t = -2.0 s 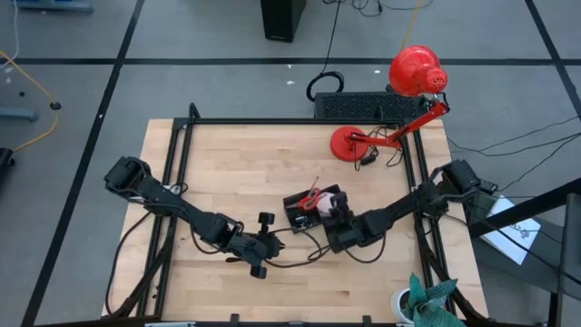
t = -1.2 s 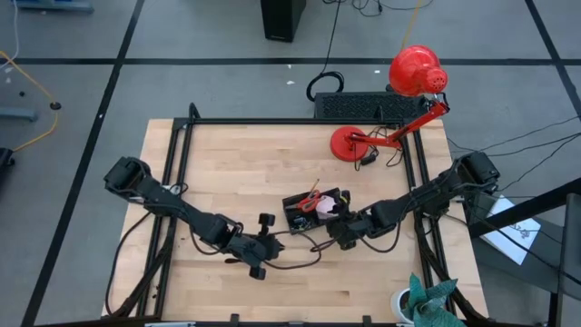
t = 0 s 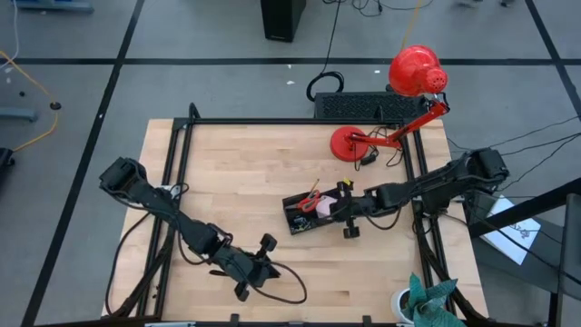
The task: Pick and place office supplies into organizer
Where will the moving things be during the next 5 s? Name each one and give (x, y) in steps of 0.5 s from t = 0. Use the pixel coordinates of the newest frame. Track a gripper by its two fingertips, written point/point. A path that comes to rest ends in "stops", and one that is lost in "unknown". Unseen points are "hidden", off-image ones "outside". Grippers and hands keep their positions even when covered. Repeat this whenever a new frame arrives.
pink sticky note pad: (327, 206) (327, 207) (327, 207) (326, 208) (324, 210) (324, 211) (328, 213) (331, 215) (332, 217) (333, 219) (331, 224)
black desk organizer: (314, 211) (314, 211) (314, 211) (313, 211) (312, 213) (311, 214) (315, 216) (318, 219) (319, 219) stops
robot's left gripper: (281, 275)/(280, 277) (281, 274)/(280, 276) (281, 274)/(280, 276) (281, 275)/(279, 277) (280, 274)/(279, 276) (280, 275)/(279, 276) (281, 274)/(280, 276) (282, 273)/(281, 275) (293, 264)/(293, 266) (301, 238)/(301, 240) (296, 221)/(297, 223)
robot's right gripper: (331, 210)/(331, 210) (330, 212)/(330, 212) (328, 213)/(328, 213) (326, 203)/(326, 203) (327, 211)/(327, 211) (335, 215)/(335, 215) (332, 216)/(332, 216) (332, 214)/(332, 214) (337, 202)/(337, 202) (343, 193)/(343, 193) (339, 203)/(339, 203)

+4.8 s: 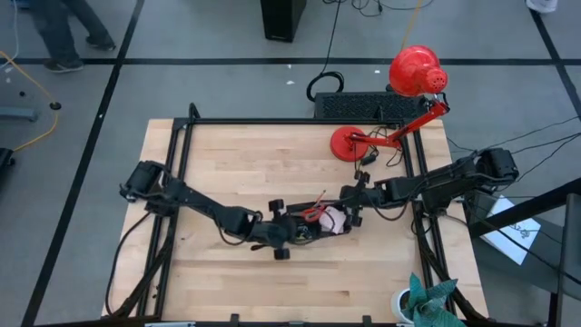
robot's left gripper: (299, 227)/(299, 229) (295, 221)/(296, 222) (294, 241)/(294, 243) (305, 253)/(304, 255) (326, 252)/(325, 255) (332, 237)/(326, 249) (329, 228)/(324, 239) (330, 225)/(327, 234) (331, 221)/(330, 229) (333, 225)/(333, 225) (335, 221)/(335, 221)
robot's right gripper: (341, 198)/(341, 198) (338, 210)/(338, 210) (333, 206)/(333, 206) (336, 209)/(336, 209) (354, 210)/(354, 210) stops

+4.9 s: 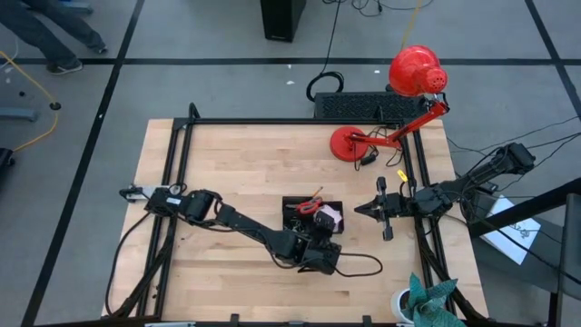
robot's left gripper: (335, 223)/(335, 224) (341, 218)/(341, 218) (344, 217)/(344, 217) (345, 219)/(345, 219) (348, 223)/(348, 224) (345, 224)/(345, 226) (303, 227)/(304, 230) (281, 229)/(282, 232) (279, 228)/(280, 232) (278, 231)/(279, 235) (278, 233)/(279, 237)
robot's right gripper: (356, 208)/(356, 208) (358, 220)/(357, 217) (355, 231)/(354, 213) (343, 222)/(347, 208) (344, 216)/(346, 207) (343, 216)/(343, 215) (338, 213)/(338, 213) (336, 214)/(336, 214) (333, 219)/(333, 219) (328, 213)/(328, 213) (330, 213)/(330, 213)

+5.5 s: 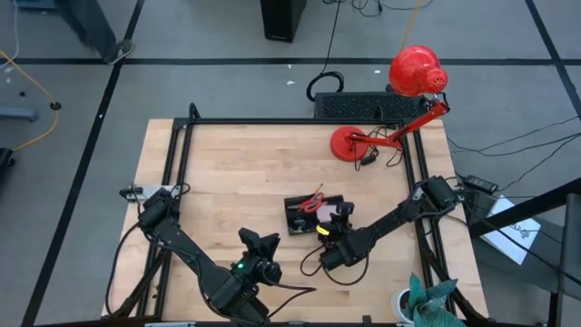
robot's left gripper: (278, 233)/(279, 236) (277, 234)/(278, 238) (276, 234)/(277, 238) (276, 235)/(277, 238) (276, 235)/(277, 239) (276, 235)/(277, 239) (276, 235)/(277, 239) (277, 234)/(278, 238) (267, 224)/(268, 229) (310, 234)/(308, 240) (246, 185)/(245, 186)
robot's right gripper: (331, 213)/(331, 213) (331, 220)/(332, 217) (330, 229)/(331, 219) (329, 229)/(330, 219) (331, 223)/(331, 223) (331, 226)/(331, 226) (332, 227)/(332, 227) (334, 223)/(334, 223) (341, 220)/(341, 220) (343, 209)/(343, 209) (364, 194)/(364, 194)

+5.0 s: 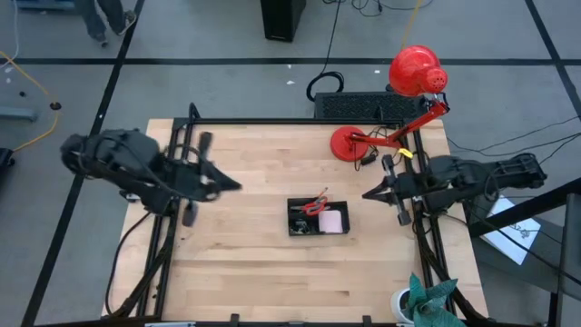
robot's left gripper: (246, 185)/(245, 186) (237, 181)/(237, 181) (240, 185)/(240, 185) (242, 195)/(242, 195) (234, 180)/(234, 180) (234, 187)/(234, 187) (229, 192)/(229, 192) (230, 186)/(230, 187) stops

